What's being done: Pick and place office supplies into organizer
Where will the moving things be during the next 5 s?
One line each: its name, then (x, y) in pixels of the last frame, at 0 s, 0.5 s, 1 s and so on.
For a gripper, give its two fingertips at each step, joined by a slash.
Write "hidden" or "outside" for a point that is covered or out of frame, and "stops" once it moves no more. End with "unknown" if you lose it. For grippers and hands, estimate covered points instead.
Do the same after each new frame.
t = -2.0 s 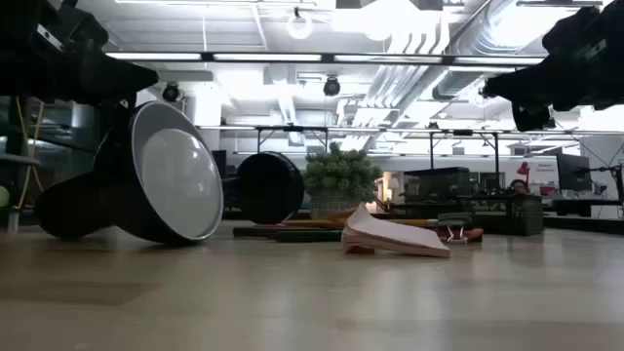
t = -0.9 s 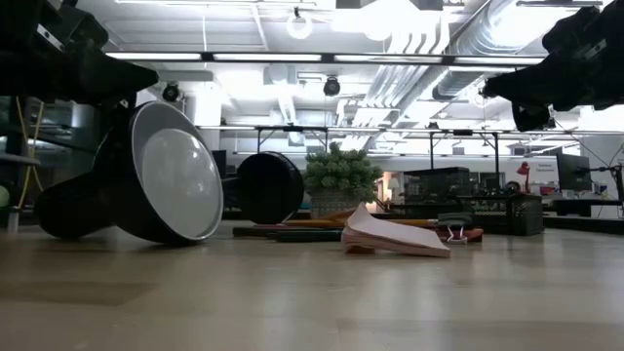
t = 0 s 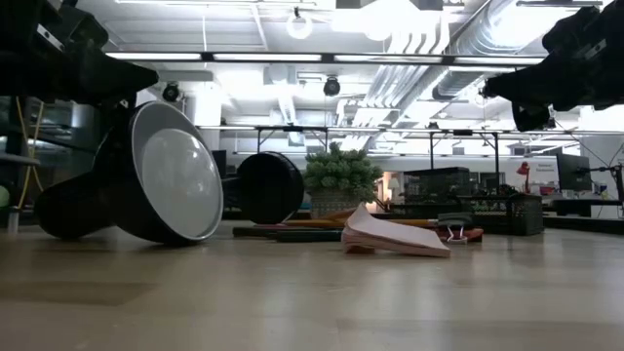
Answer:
robot's right gripper: (488, 85)/(487, 86) (488, 85)/(487, 86) (488, 85)/(487, 86) (487, 86)/(486, 86) (488, 85)/(487, 86) (482, 84)/(482, 85) (476, 111)/(475, 112) (452, 117)/(450, 120) (395, 135)/(395, 137) (344, 147)/(349, 152) (311, 124)/(315, 133)

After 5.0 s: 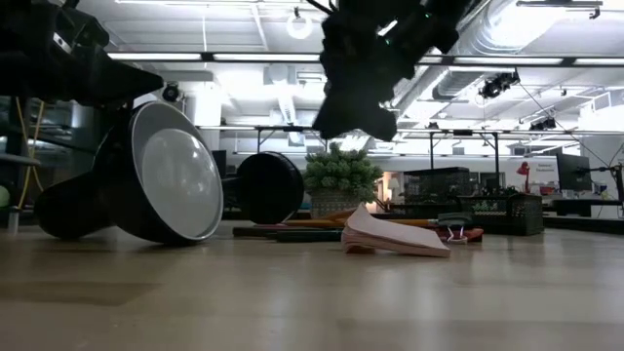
wooden pencil with eraser: (346, 214) (346, 214) (346, 214) (346, 214) (346, 214) (346, 214) (343, 215) (335, 207) (330, 182) (365, 146) (400, 111)
robot's right gripper: (311, 124)/(315, 133) (314, 173)/(326, 181) (307, 203)/(327, 205) (305, 207)/(323, 209) (303, 213)/(322, 215) (308, 219)/(326, 221) (312, 225)/(325, 226) (318, 224)/(319, 225) (322, 186)/(324, 186) (381, 111)/(382, 111) (391, 102)/(392, 101)

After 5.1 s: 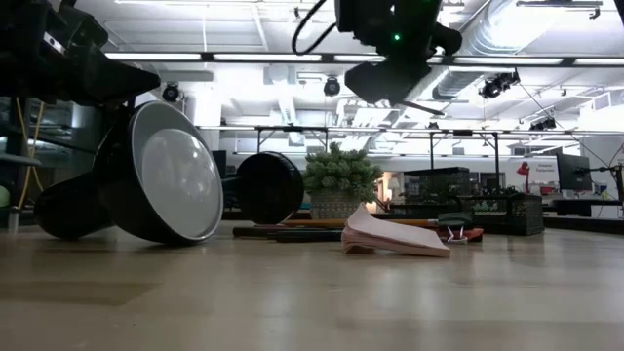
wooden pencil with eraser: (408, 103) (422, 113) (437, 123) (441, 134) (428, 148) (425, 163) (428, 181) stops
black binder clip: (455, 226) (455, 226) (455, 226) (455, 226) (455, 226) (455, 226) (455, 226) (455, 226) (455, 226) (450, 226) (437, 226)
robot's right gripper: (395, 103)/(396, 102) (435, 126)/(437, 126) (445, 119)/(446, 119) (429, 121)/(430, 121) (418, 144)/(419, 144) (409, 149)/(417, 150) (381, 126)/(387, 130) (354, 136)/(357, 141) (384, 157)/(385, 162) (392, 220)/(392, 222) (391, 223)/(392, 224)

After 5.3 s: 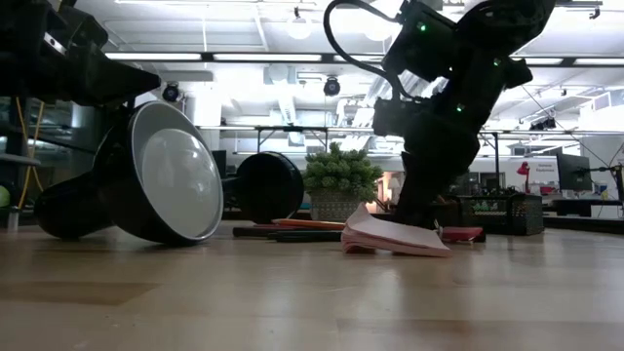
orange pencil: (349, 226) (349, 226) (349, 226) (349, 226) (349, 226) (346, 226) (333, 227) stops
black binder clip: (429, 225) (426, 225) (426, 225) (426, 225) (426, 225) (430, 227) (446, 234) stops
red eraser: (461, 234) (462, 234) (462, 234) (462, 234) (462, 234) (468, 235) (492, 239) stops
robot's right gripper: (392, 224)/(393, 225) (335, 186)/(336, 189) (298, 206)/(299, 205) (297, 210)/(299, 210) (290, 221)/(292, 220) (290, 223)/(291, 223) (287, 210)/(288, 210) (317, 147)/(317, 147) (353, 190)/(353, 190) (392, 185)/(392, 185) (419, 169)/(419, 169)

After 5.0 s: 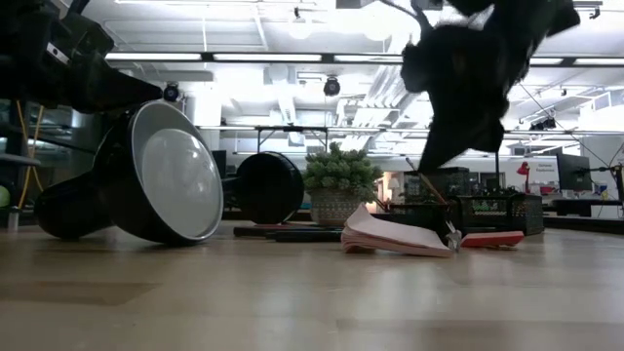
robot's right gripper: (419, 169)/(419, 169) (438, 139)/(449, 150) (429, 190)/(450, 201) (433, 207)/(450, 210) (444, 210)/(461, 211) (444, 210)/(460, 211) (445, 225)/(461, 224) (440, 228)/(456, 228) (437, 228)/(453, 227) (438, 236)/(454, 235) (439, 238)/(442, 238)

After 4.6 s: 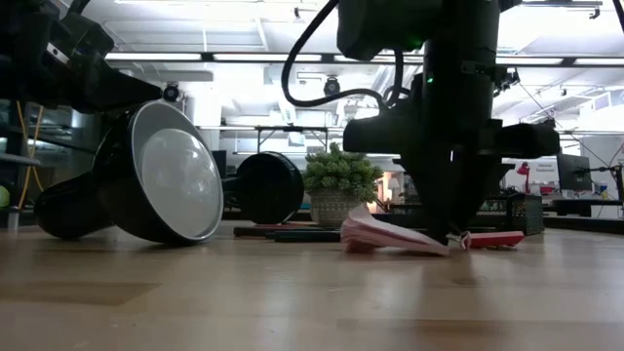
black binder clip: (449, 236) (450, 235) (443, 205) (436, 176) (427, 173) (420, 202) hidden hidden hidden hidden hidden
robot's right gripper: (438, 239)/(453, 238) (438, 238)/(442, 238) (442, 135)/(444, 135) (420, 134)/(421, 133) (429, 178)/(430, 177) (419, 189)/(422, 187) (418, 189)/(423, 185) (427, 149)/(430, 148) (454, 133)/(460, 133) (482, 148)/(488, 149) (521, 220)/(523, 218)

